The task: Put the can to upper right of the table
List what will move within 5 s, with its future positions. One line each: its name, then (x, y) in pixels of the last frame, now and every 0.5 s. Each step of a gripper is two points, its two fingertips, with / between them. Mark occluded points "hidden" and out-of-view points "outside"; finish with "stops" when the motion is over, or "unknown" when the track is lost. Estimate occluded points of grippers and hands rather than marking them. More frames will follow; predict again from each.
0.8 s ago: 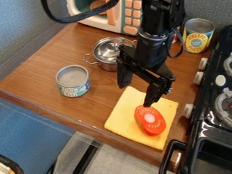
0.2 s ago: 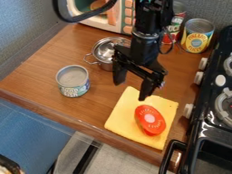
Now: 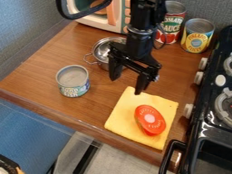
tuna fish can: (73, 81) (73, 81) (60, 81) (48, 81) (46, 82) (46, 82) (46, 82) (48, 77) (53, 65) (63, 48) (75, 37)
black robot gripper: (113, 80)/(137, 94) (101, 79)/(124, 91) (80, 76)/(103, 86) (66, 72)/(88, 81) (77, 74)/(102, 84) (64, 85)/(91, 96) (43, 96)/(71, 103) (35, 93)/(63, 98) (37, 80)/(64, 83) (49, 62)/(73, 65) (62, 46)/(85, 49)

